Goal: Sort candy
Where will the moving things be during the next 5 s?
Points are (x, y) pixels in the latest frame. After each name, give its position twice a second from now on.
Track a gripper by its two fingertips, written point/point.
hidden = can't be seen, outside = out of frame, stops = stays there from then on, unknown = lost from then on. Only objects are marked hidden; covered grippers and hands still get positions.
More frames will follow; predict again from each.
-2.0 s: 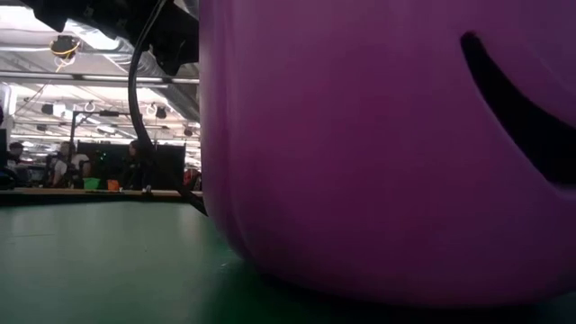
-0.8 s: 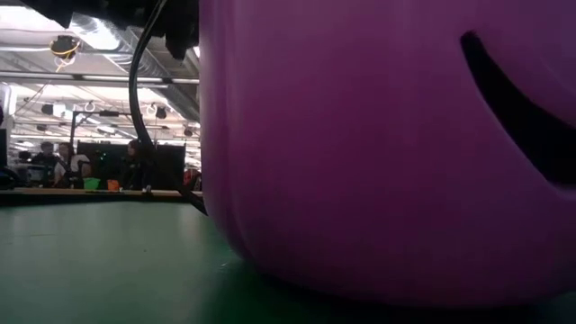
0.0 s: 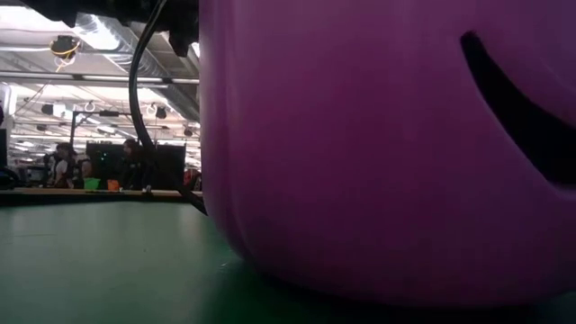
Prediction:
robot's left gripper: (232, 22)/(228, 3) (231, 18)/outside (235, 84)/(218, 69) (257, 151)/(235, 147) (256, 194)/(238, 201) (248, 201)/(233, 206) (251, 222)/(245, 224) (250, 178)/(250, 178) (260, 67)/(260, 67) (260, 106)/(260, 107) (213, 46)/(202, 39)

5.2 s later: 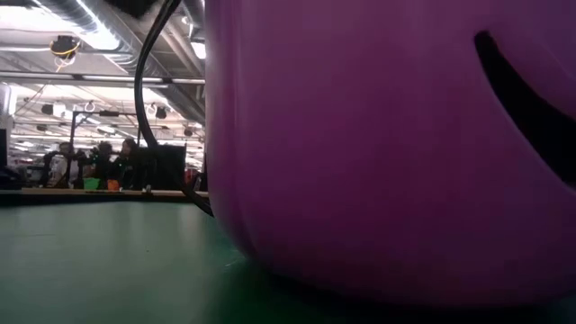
red and brown wrapped candy: hidden hidden hidden hidden hidden hidden hidden hidden hidden (51, 119) (147, 9)
robot's left gripper: (146, 18)/outside outside outside outside outside outside outside outside outside (47, 133)/(40, 132) outside

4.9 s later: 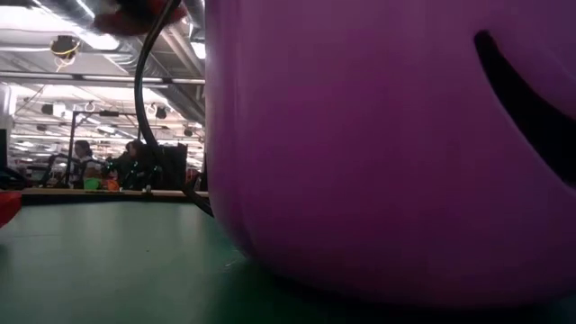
robot's left gripper: (154, 22)/(150, 21) outside (274, 18)/(273, 17) (302, 84)/(302, 83) (297, 89)/(296, 81) outside outside outside outside outside outside

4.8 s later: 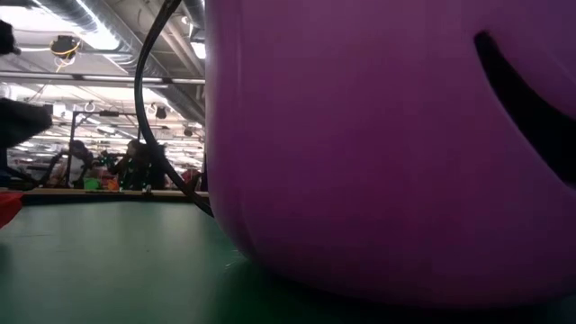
red wrapped candy: (7, 207) (20, 212) (184, 102) hidden hidden hidden hidden hidden hidden hidden hidden
robot's left gripper: outside outside (170, 112)/(168, 112) (261, 94)/(261, 95) (261, 99)/(258, 99) (58, 65)/outside outside outside outside outside outside

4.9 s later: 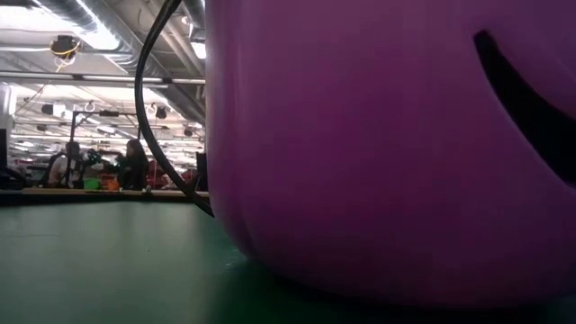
orange wrapped candy: hidden hidden hidden hidden hidden hidden hidden (2, 248) (22, 238) (79, 130) (157, 27)
robot's left gripper: outside outside outside outside outside (34, 11)/outside outside outside outside outside (157, 12)/(154, 10)

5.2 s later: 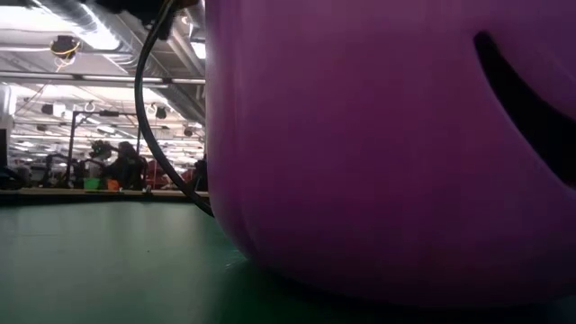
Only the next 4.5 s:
robot's right gripper: outside outside outside outside outside outside outside outside outside (334, 17)/(334, 22)

